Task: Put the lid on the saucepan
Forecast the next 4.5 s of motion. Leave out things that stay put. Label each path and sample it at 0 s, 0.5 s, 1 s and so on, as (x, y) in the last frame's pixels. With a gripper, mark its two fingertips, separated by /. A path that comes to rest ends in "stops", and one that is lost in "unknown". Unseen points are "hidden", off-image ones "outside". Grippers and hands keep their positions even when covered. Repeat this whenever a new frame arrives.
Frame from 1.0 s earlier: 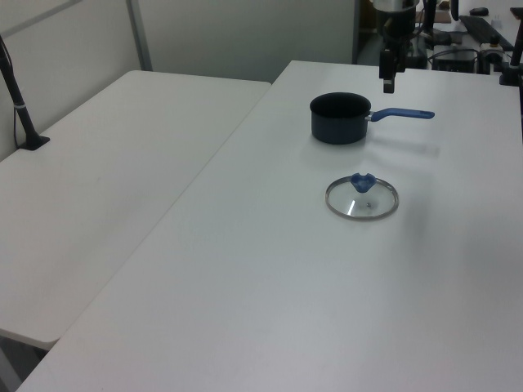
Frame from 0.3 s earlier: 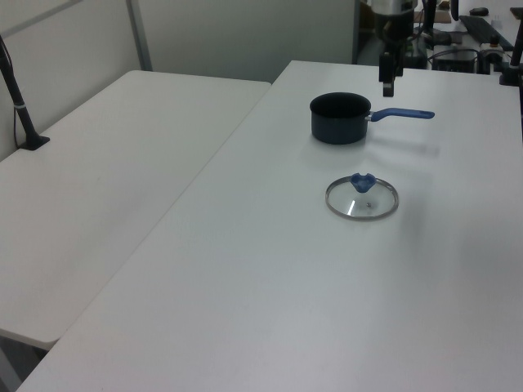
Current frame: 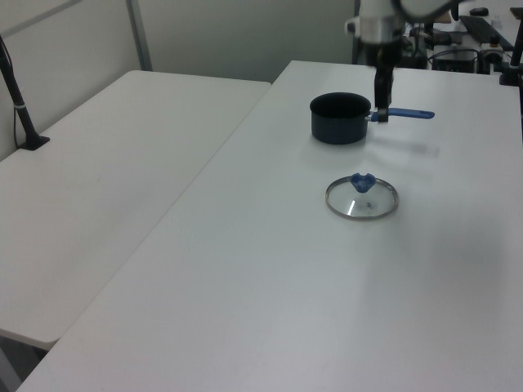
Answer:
glass lid with blue knob: (362, 196) (362, 196) (362, 196) (358, 194) (351, 151) (353, 110) (347, 94) (341, 93) (340, 98) (340, 100)
gripper: (381, 108)/(377, 125) (365, 154)/(364, 173) (361, 176)/(360, 193) (357, 178)/(356, 191) (353, 137)/(350, 148) (359, 87)/(353, 97) (354, 79)/(348, 89) (349, 79)/(343, 89) (349, 81)/(343, 91) (347, 79)/(339, 92)

